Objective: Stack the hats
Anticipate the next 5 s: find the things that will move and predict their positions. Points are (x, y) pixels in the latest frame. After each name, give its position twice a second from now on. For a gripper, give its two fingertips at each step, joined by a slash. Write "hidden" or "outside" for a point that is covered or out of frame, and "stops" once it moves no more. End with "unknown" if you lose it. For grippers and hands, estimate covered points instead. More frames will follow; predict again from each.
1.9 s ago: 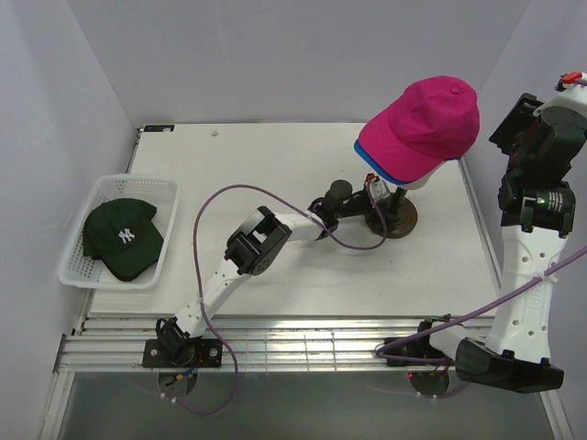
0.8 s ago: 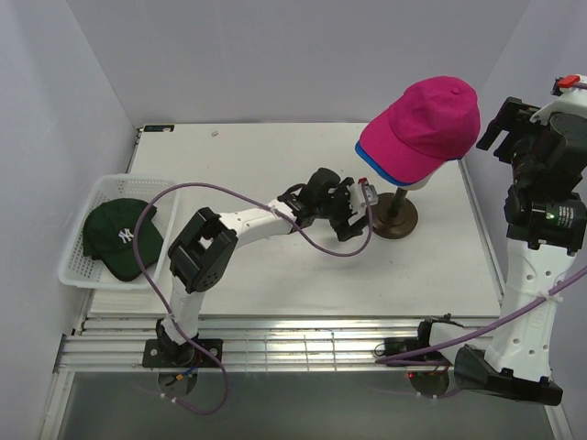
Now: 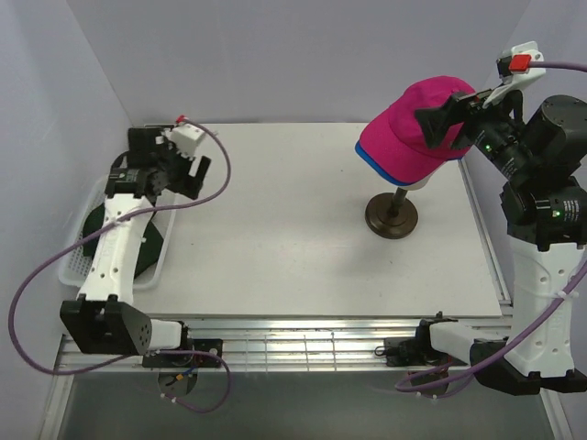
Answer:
green NY cap: (122, 237) (123, 237) (126, 231) (119, 196) (147, 159) (218, 121) (226, 125) (224, 134) (230, 143) (262, 155) (269, 168)
robot's left gripper: (173, 170)/(201, 185) (93, 223)/(118, 220) (111, 217)/(111, 217) (91, 178)/(91, 178) (151, 138)/(151, 138) (194, 100)/(194, 100) (201, 103)/(201, 103) (202, 104)/(202, 104) (190, 121)/(209, 124) (155, 129)/(160, 130) (266, 185)/(268, 186)
robot's right gripper: (417, 109)/(452, 98) (409, 115)/(442, 105) (413, 117)/(446, 108) (415, 120)/(448, 110) (391, 121)/(421, 103) (267, 234)/(267, 204) (234, 187)/(231, 176) (234, 160)/(233, 153) (225, 143)/(225, 143) (287, 139)/(287, 139) (284, 150)/(284, 150)

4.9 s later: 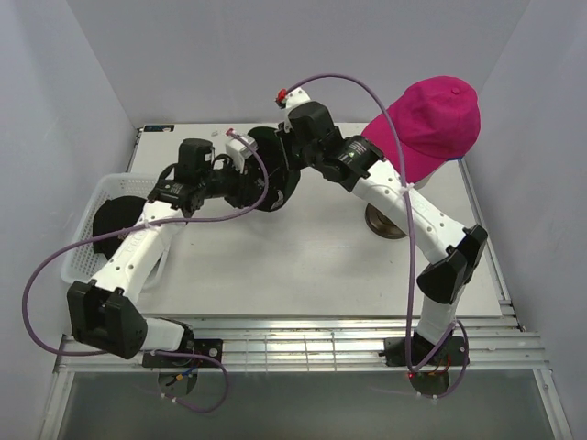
green NY cap: (270, 169) (266, 167) (262, 163) (301, 90) (391, 33) (464, 37) (458, 76) (456, 82) (449, 93) (437, 110) (431, 119)
robot's left gripper: (262, 194)/(263, 195) (267, 161)/(278, 163) (259, 156)/(277, 151) (252, 147)/(272, 149) (252, 141)/(272, 149) (251, 150)/(271, 157) (251, 151)/(271, 159) (263, 157)/(280, 164) (319, 176)/(332, 186) (340, 164)/(353, 174) (342, 162)/(356, 171)
robot's right gripper: (285, 154)/(286, 154) (277, 155)/(277, 155) (276, 165)/(276, 165) (298, 99)/(299, 99) (384, 22)/(384, 22) (452, 42)/(452, 42) (443, 78)/(443, 78) (439, 88)/(439, 87) (435, 99)/(435, 99) (413, 121)/(413, 121) (399, 139)/(405, 133)

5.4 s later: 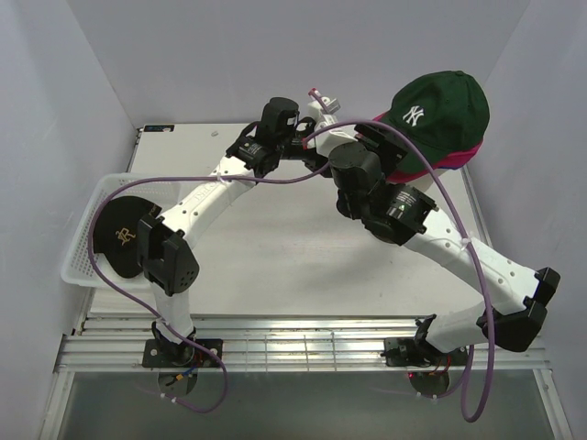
green NY cap: (429, 122) (429, 122) (429, 122) (429, 122) (429, 122) (429, 122) (429, 122) (429, 122) (430, 120) (436, 112) (441, 107)
robot's left gripper: (341, 162)/(355, 171) (335, 158)/(350, 168) (312, 123)/(326, 142) (409, 187)/(407, 220) (396, 168)/(391, 195) (363, 106)/(364, 138) (372, 127)/(367, 155) (386, 144)/(382, 161) (387, 143)/(385, 150) (390, 131)/(390, 131) (396, 121)/(396, 121)
robot's right gripper: (383, 149)/(401, 130) (354, 151)/(386, 124) (414, 98)/(467, 87) (460, 97)/(514, 97) (458, 105)/(512, 105) (472, 112)/(529, 113) (472, 118)/(529, 118) (468, 123)/(524, 121) stops

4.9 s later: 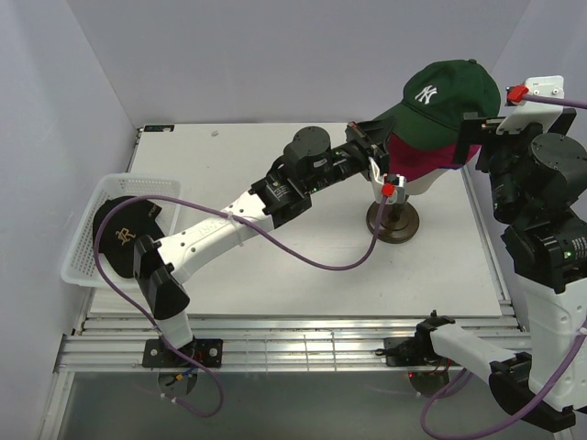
green NY cap: (442, 104) (439, 116) (432, 119) (423, 120) (425, 122) stops
robot's left gripper: (396, 121)/(396, 121) (394, 135)/(394, 135) (379, 134)/(379, 134) (373, 139)/(373, 139) (371, 139)/(368, 155) (368, 138)/(361, 170) (327, 176)/(327, 177) (353, 183)/(354, 189) (366, 169)/(368, 177) (354, 172)/(356, 179) (290, 131)/(301, 143)
robot's right gripper: (469, 126)/(526, 124) (470, 127)/(527, 125) (471, 128)/(528, 127) (448, 122)/(494, 122) (437, 152)/(475, 153) (444, 138)/(481, 138) (436, 118)/(440, 116) (398, 154)/(398, 154) (399, 160)/(399, 160) (444, 112)/(445, 112) (427, 117)/(442, 113)

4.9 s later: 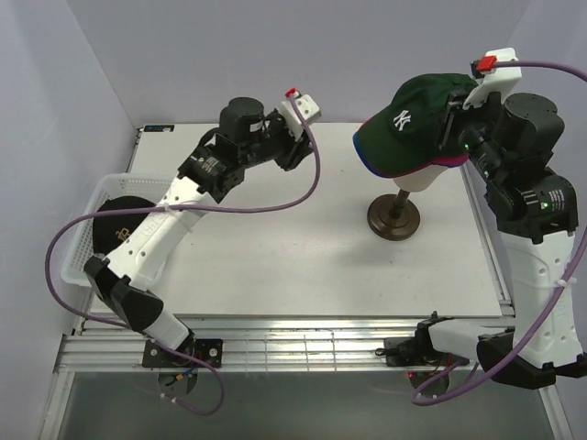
green NY cap: (425, 125) (425, 125) (425, 125) (425, 125) (426, 125) (427, 125) (427, 125) (427, 125) (433, 129) (452, 137) (453, 138)
pink cap: (424, 127) (424, 127) (424, 127) (424, 127) (425, 127) (426, 127) (427, 127) (427, 127) (431, 131) (448, 139) (449, 140)
blue cap: (418, 131) (418, 131) (418, 131) (418, 131) (419, 131) (421, 131) (421, 131) (421, 131) (426, 135) (443, 143) (444, 144)
mannequin head stand: (416, 170) (416, 170) (416, 170) (416, 170) (417, 170) (418, 170) (418, 170) (418, 170) (423, 171) (437, 176) (438, 177)
robot's left gripper: (303, 136)/(313, 148) (180, 134)/(199, 139) (127, 154)/(147, 154) (136, 166)/(155, 166) (143, 169)/(161, 169) (145, 167)/(162, 168) (145, 167)/(163, 167) (146, 167)/(164, 167) (146, 167)/(164, 166) (146, 166)/(164, 166) (138, 169)/(160, 169)
robot's right gripper: (433, 113)/(444, 111) (343, 129)/(357, 115) (298, 225)/(307, 206) (364, 207)/(366, 201) (384, 195)/(385, 189) (395, 196)/(397, 191) (363, 160)/(364, 155) (376, 149)/(376, 143) (380, 161)/(380, 156) (393, 172)/(394, 167) (390, 187)/(392, 180)

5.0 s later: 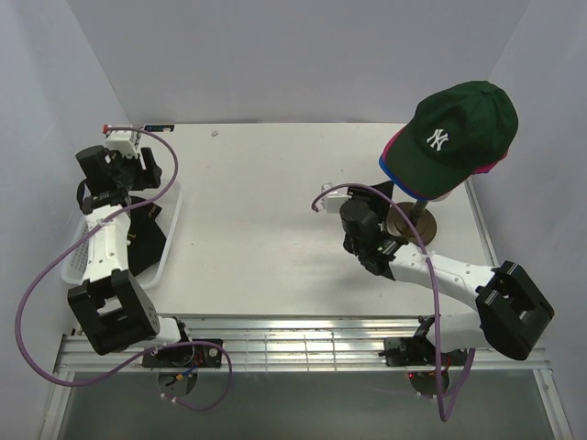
black cap with gold R: (129, 236) (129, 236) (130, 237) (117, 210) (133, 191) (171, 178) (201, 168) (200, 167) (206, 169) (221, 177) (273, 152)
robot's left gripper: (136, 170)/(159, 170) (99, 203)/(129, 199) (124, 216)/(124, 216) (108, 183)/(108, 183) (124, 158)/(124, 158) (180, 132)/(180, 132) (188, 132)/(188, 132) (187, 130)/(187, 130) (188, 131)/(188, 131) (187, 149)/(199, 147) (162, 129)/(188, 133)
robot's right gripper: (388, 189)/(390, 181) (368, 201)/(370, 192) (366, 205)/(367, 195) (364, 200)/(365, 191) (311, 191)/(316, 176) (230, 239)/(227, 219) (205, 218)/(198, 210) (222, 241)/(215, 236) (209, 211)/(201, 205) (207, 205)/(207, 205) (283, 150)/(283, 149)

